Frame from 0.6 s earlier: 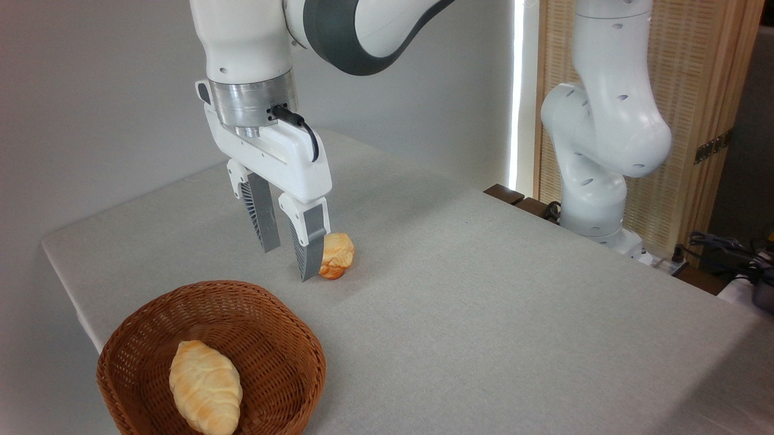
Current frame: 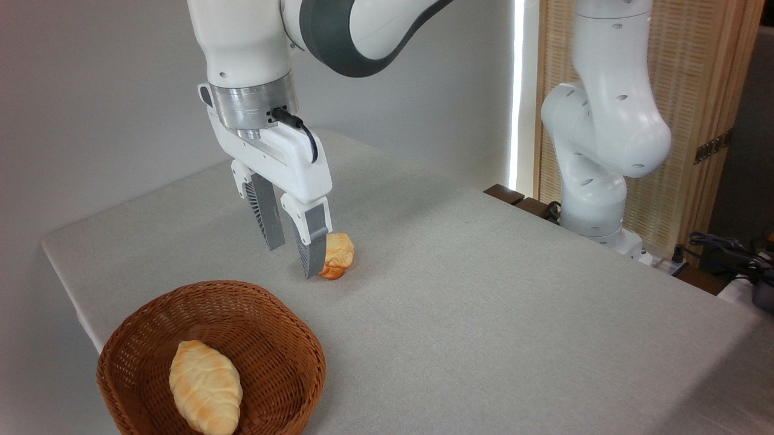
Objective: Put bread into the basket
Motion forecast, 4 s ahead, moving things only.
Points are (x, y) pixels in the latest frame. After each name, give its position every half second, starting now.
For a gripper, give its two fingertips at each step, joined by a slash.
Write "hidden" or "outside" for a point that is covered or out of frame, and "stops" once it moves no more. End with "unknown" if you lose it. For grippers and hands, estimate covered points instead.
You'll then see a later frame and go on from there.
golden bread roll: (329, 255) (329, 255) (329, 255) (330, 253) (330, 251) (325, 252) (289, 254) (239, 267) (224, 286)
robot gripper: (307, 279)/(272, 251) (315, 277)/(284, 250) (323, 275)/(295, 249) (334, 270)/(310, 245) (340, 266)/(320, 244) (335, 264)/(318, 245) (298, 267)/(281, 244) (249, 282)/(231, 252) (236, 303)/(214, 268)

